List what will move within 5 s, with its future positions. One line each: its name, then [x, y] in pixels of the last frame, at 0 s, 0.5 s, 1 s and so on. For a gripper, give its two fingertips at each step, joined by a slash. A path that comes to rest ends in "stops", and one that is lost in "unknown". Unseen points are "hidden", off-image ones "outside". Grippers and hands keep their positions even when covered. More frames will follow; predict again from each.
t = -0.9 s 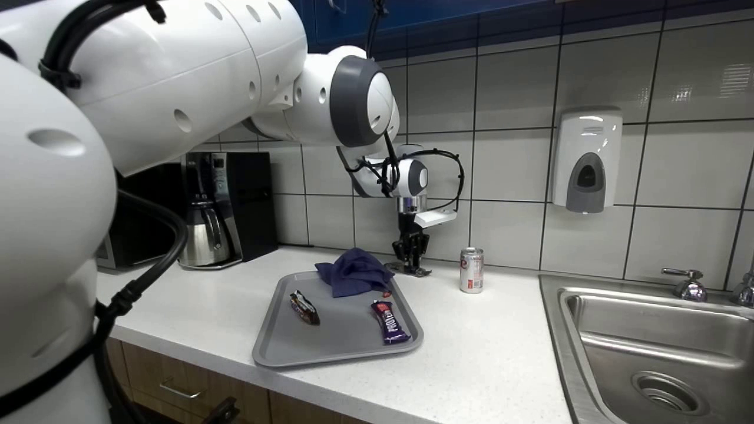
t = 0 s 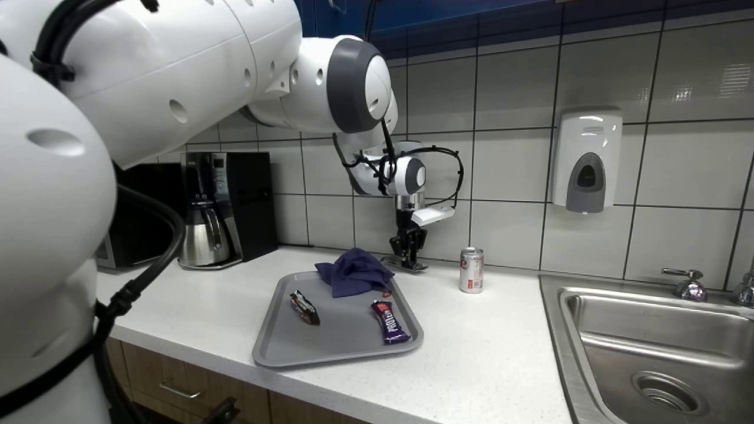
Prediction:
gray wrapped snack bar: [404, 264] [402, 258] [399, 253] [395, 254] [386, 256] [377, 258] [364, 270] [357, 283] [355, 295] [354, 308] [352, 320]
gripper: [413, 264]/[406, 268] [411, 258]/[404, 262] [411, 254]/[404, 259] [406, 255]/[399, 260] [396, 257]/[388, 263] [387, 257]/[378, 263] [374, 269]/[363, 275] [364, 284]/[350, 289] [359, 299]/[344, 304] [358, 308]/[342, 312] [363, 316]/[342, 322]

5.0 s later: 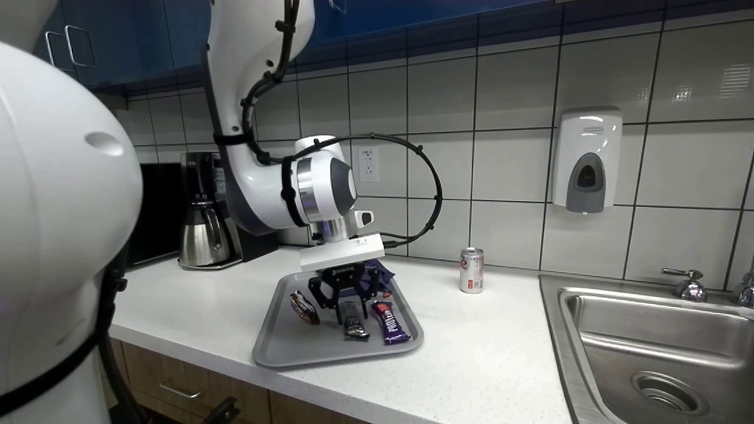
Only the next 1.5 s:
gripper: [363, 316]/[342, 322] [369, 303]/[328, 314] [361, 278]/[320, 287] [359, 261]/[317, 268]

